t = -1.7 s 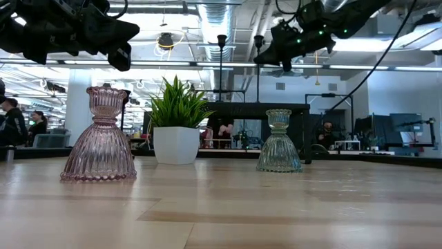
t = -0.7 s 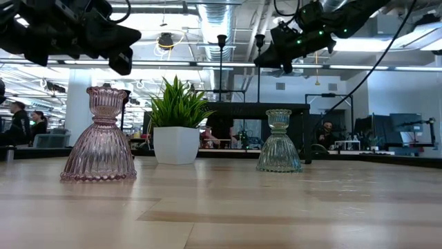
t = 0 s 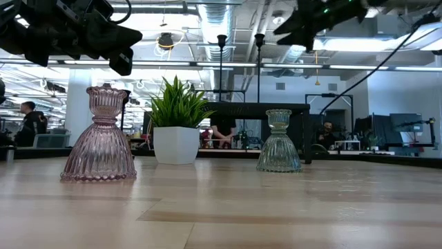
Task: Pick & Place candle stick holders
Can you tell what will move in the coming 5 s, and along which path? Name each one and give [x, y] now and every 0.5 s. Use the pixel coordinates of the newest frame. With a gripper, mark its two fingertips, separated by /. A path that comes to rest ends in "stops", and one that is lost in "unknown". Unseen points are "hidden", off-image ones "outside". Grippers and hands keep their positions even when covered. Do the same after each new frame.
robot's left gripper: [140, 36]/[140, 36] [146, 39]/[145, 39] [149, 55]/[149, 55] [116, 78]/[116, 78] [114, 94]/[114, 94] [114, 96]/[114, 96] [122, 95]/[122, 95] [123, 87]/[123, 87] [127, 93]/[127, 93] [114, 106]/[114, 106] [111, 117]/[111, 117]
robot's right gripper: [275, 32]/[277, 41] [294, 26]/[294, 27] [298, 45]/[298, 45] [298, 55]/[298, 55] [298, 54]/[298, 54] [298, 55]/[298, 55] [298, 54]/[298, 54] [296, 46]/[296, 46] stops

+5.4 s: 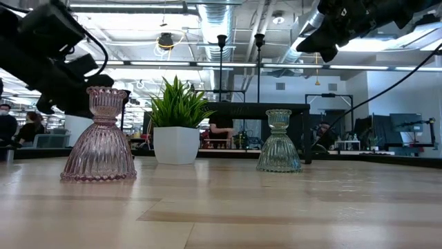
black metal candlestick holder: [122, 124] [122, 124] [122, 124] [122, 124] [122, 124] [122, 124] [126, 123] [141, 103] [162, 64] [194, 55] [218, 64]
robot's left gripper: [108, 118]/[108, 118] [105, 121]/[115, 121] [108, 123]/[125, 123] [113, 126]/[128, 127] [120, 126]/[131, 126] [124, 126]/[126, 126] [127, 127]/[128, 127] [147, 103]/[148, 103] [169, 62]/[169, 62] [200, 47]/[200, 47] [231, 62]/[231, 62]

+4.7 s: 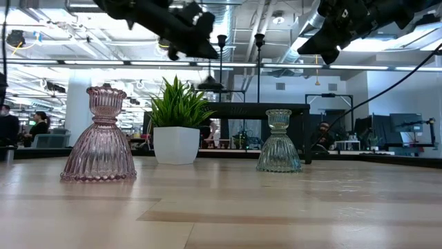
black metal candlestick holder: [209, 59] [225, 67] [232, 70] [235, 70] [239, 71] [240, 72] stops
robot's left gripper: [216, 57]/[216, 56] [234, 68]/[234, 68] [238, 68]/[238, 67] [241, 67]/[241, 67] [245, 69]/[245, 69] [248, 76]/[248, 76] [247, 74]/[248, 73] [244, 74]/[248, 71] [231, 62]/[236, 58] [205, 38]/[206, 38] [173, 47]/[173, 47]

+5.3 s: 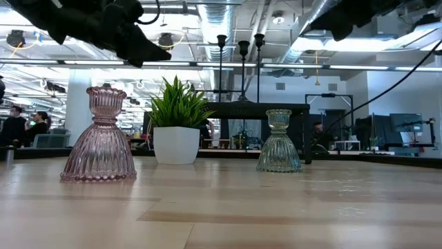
blue glass candlestick holder: [279, 141] [279, 141] [279, 141] [279, 141] [279, 141] [278, 141] [276, 141] [275, 141] [275, 140] [274, 140] [274, 131]
robot's right gripper: [313, 27]/[313, 27] [324, 41]/[324, 41] [333, 89]/[333, 89] [323, 101]/[323, 101] [308, 113]/[301, 122] [293, 125]/[281, 138] [279, 124]/[270, 134] [276, 119]/[268, 129] [275, 118]/[267, 128] stops

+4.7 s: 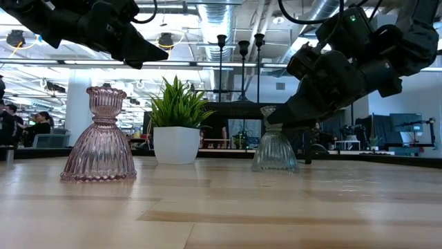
blue glass candlestick holder: [274, 140] [273, 124] [274, 98] [274, 84] [275, 84] [276, 86] stops
robot's right gripper: [273, 120]/[269, 126] [272, 112]/[269, 119] [274, 78]/[271, 86] [267, 55]/[267, 62] [267, 61]/[269, 65] [271, 73]/[274, 77] [272, 75]/[276, 78] [271, 78]/[275, 82] [269, 84]/[274, 87] [269, 78]/[276, 84] [287, 51]/[292, 59]

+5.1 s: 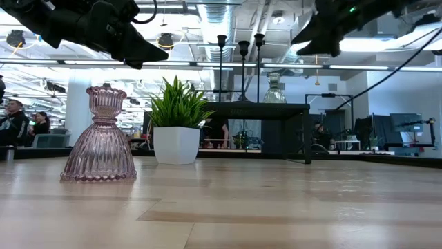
robot's left gripper: [166, 56]/[165, 56] [166, 56]/[165, 56] [165, 56]/[165, 56] [165, 56]/[165, 56] [165, 57]/[165, 57] [151, 80]/[150, 80] [105, 103]/[105, 103] [83, 106]/[82, 105] [81, 122]/[80, 122] [92, 130]/[79, 128] [106, 122]/[72, 115]
robot's right gripper: [292, 44]/[297, 53] [311, 19]/[308, 36] [322, 20]/[319, 28] [316, 14]/[315, 14] [313, 23]/[312, 23] [317, 40]/[317, 40] stops

